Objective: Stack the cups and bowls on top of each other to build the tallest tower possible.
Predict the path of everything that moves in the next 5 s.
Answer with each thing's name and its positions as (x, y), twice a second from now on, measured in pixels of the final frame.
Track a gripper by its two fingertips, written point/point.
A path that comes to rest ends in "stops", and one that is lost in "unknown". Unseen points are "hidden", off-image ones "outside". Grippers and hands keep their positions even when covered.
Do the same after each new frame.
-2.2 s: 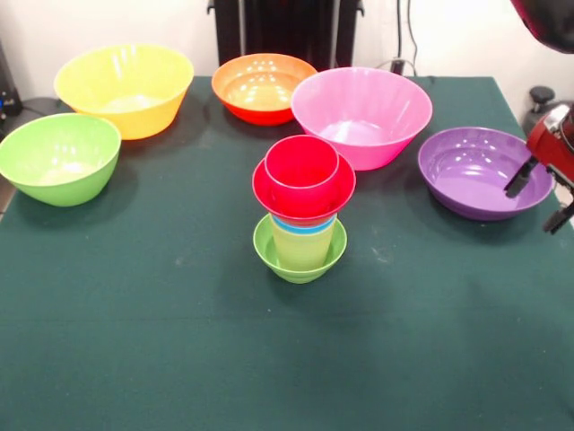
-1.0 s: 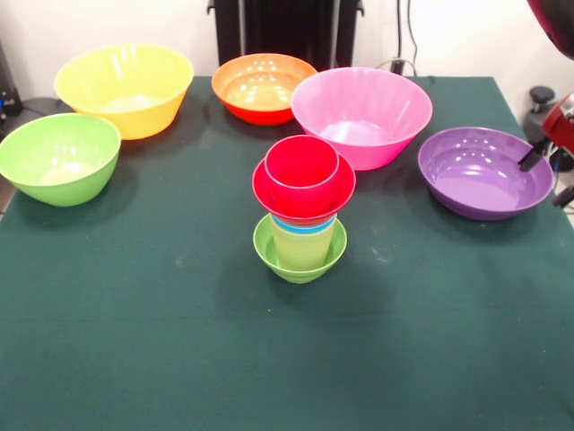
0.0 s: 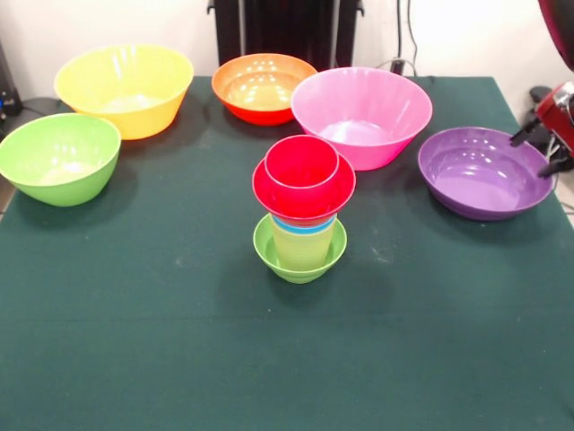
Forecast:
purple bowl: (485, 173) (488, 173) (491, 174) (491, 174) (491, 174) (499, 177) (517, 184) stops
gripper: (538, 173)/(518, 150) (530, 188)/(508, 166) (524, 199)/(502, 177) (516, 201)/(494, 178) (515, 196)/(494, 173) (540, 197)/(518, 174) (555, 212)/(532, 189) (550, 215)/(527, 192) (548, 209)/(525, 185) (556, 206)/(531, 181) (570, 214)/(544, 190)

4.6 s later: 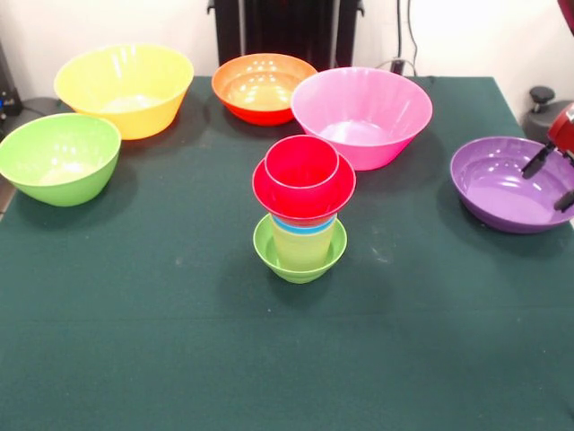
purple bowl: (518, 185) (518, 185) (518, 185) (518, 185) (518, 185) (518, 185) (518, 185) (517, 184) (512, 181) (504, 177) (500, 175)
gripper: (556, 206)/(531, 181) (572, 215)/(545, 190) outside/(560, 197) outside/(563, 196) outside/(572, 192) outside/(572, 189) outside/(569, 193) outside/(555, 196) (570, 222)/(544, 200) (551, 212)/(551, 212) (551, 212)/(551, 212)

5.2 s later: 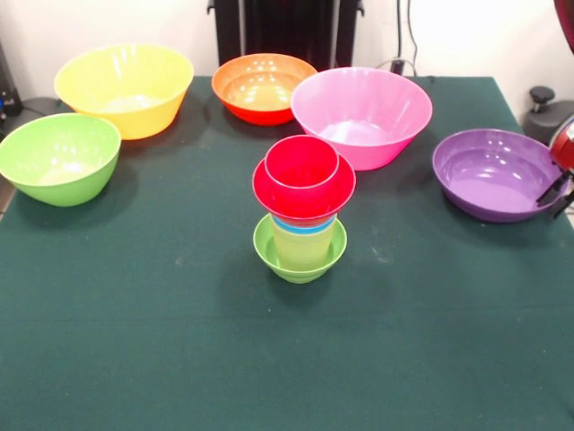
purple bowl: (500, 175) (489, 172) (484, 151) (493, 113) (505, 107) (509, 94) (494, 69) (453, 68) (404, 74) (373, 80) (363, 86)
gripper: (548, 212)/(548, 212) (538, 203)/(538, 203) (530, 181)/(530, 181) (538, 150)/(538, 150) (562, 142)/(562, 142) outside (557, 104)/(557, 104) (517, 103)/(517, 103) (482, 107)/(482, 107) (453, 111)/(453, 111) (449, 115)/(449, 115)

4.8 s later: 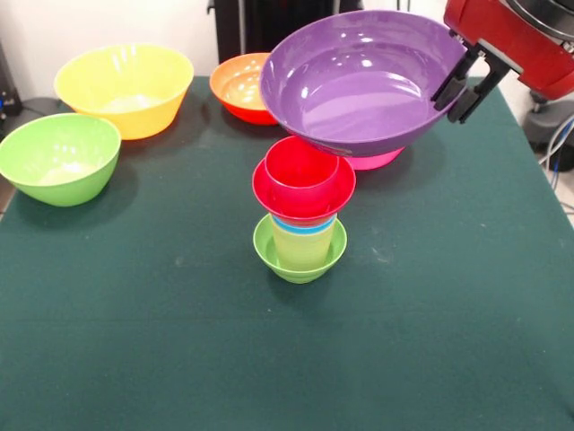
purple bowl: (364, 84) (362, 90) (357, 101) (344, 120) (330, 121) (282, 113) (248, 109) (248, 128) (252, 133) (256, 135) (261, 131)
gripper: (450, 114)/(450, 114) (448, 117)/(448, 117) (446, 131)/(446, 131) (437, 146)/(437, 146) (425, 147)/(425, 147) (373, 143)/(373, 143) (331, 142)/(331, 142) (327, 159)/(327, 159) (333, 166)/(333, 166) (334, 166)/(334, 166) (338, 161)/(338, 161)

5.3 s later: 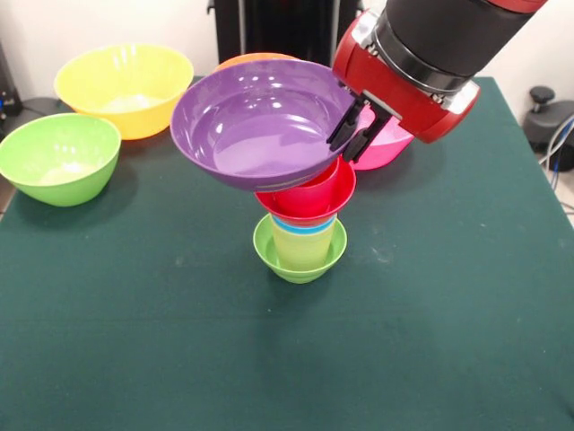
purple bowl: (267, 125) (268, 125) (270, 128) (272, 130) (273, 133) (275, 137) (278, 140) (286, 140) (295, 140) (305, 139) (307, 139)
gripper: (343, 156)/(343, 156) (346, 155)/(346, 155) (347, 157)/(347, 157) (348, 160)/(348, 160) (351, 163)/(351, 163) (354, 167)/(354, 167) (355, 170)/(355, 170) (364, 170)/(364, 170) (374, 170)/(374, 170) (381, 168)/(381, 168) (385, 167)/(385, 167)

